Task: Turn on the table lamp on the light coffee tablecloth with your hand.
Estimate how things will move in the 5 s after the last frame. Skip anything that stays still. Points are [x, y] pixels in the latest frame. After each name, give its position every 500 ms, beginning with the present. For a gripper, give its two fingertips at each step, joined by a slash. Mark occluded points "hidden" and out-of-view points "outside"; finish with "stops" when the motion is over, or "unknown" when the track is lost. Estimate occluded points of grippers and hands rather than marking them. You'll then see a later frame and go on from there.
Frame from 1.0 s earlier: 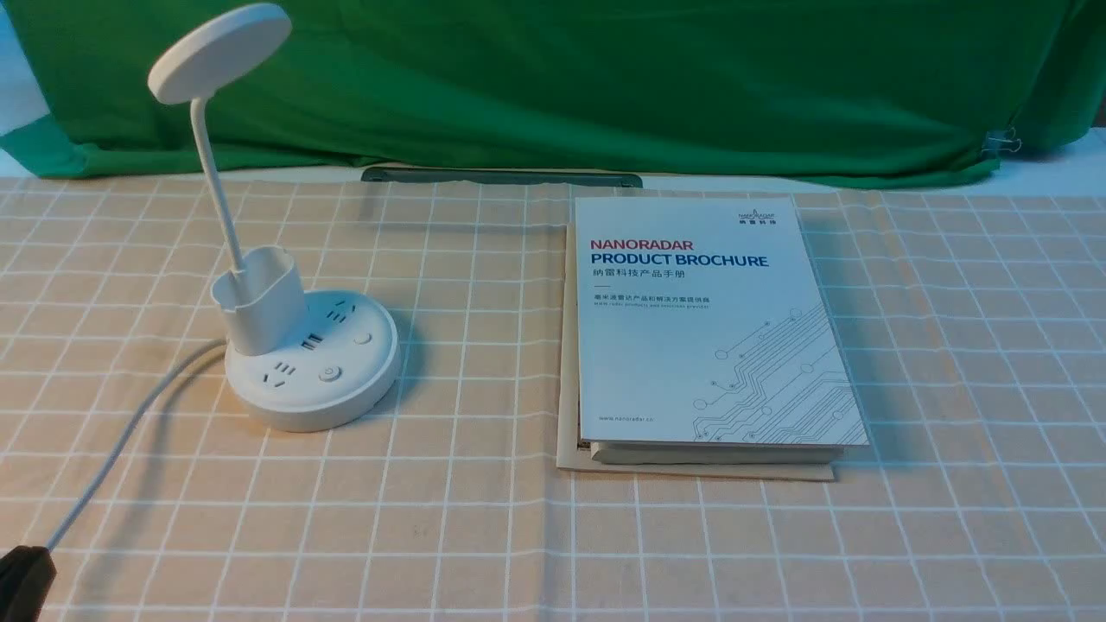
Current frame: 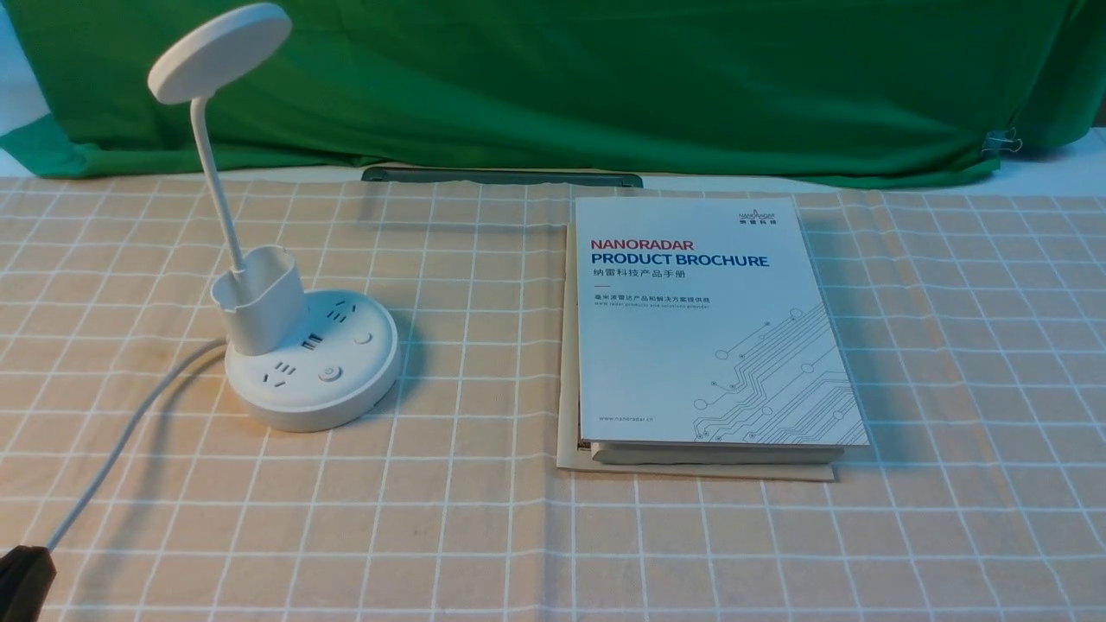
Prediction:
robot's left gripper: [51, 550]/[56, 550] [48, 548]/[53, 548] outside outside [223, 392]/[227, 392] [510, 482]/[510, 482] [434, 337]/[434, 337] [373, 311]/[374, 311] [371, 316]/[372, 316] [382, 296]/[382, 296] [385, 301]/[386, 301]

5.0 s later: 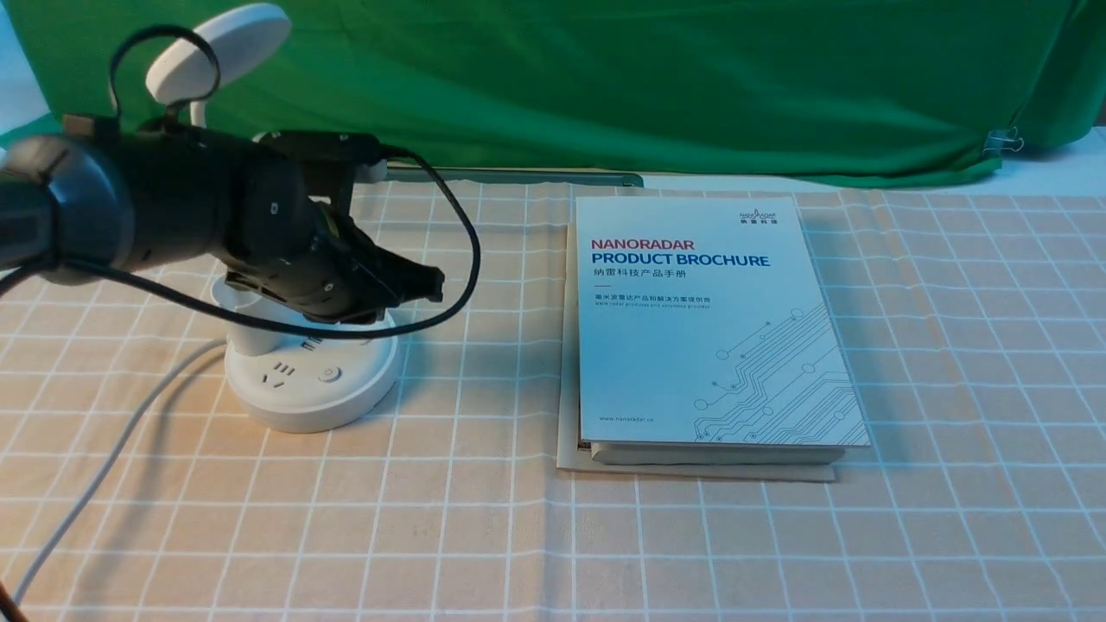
robot's left gripper: [385, 301]/[386, 301] [379, 321]/[379, 321] [378, 317]/[379, 317] [368, 308]/[369, 308] [377, 314]/[377, 314] [371, 276]/[372, 276] [502, 310]/[502, 310] [236, 273]/[237, 273] [192, 394]/[193, 395] outside [48, 546]/[48, 547]

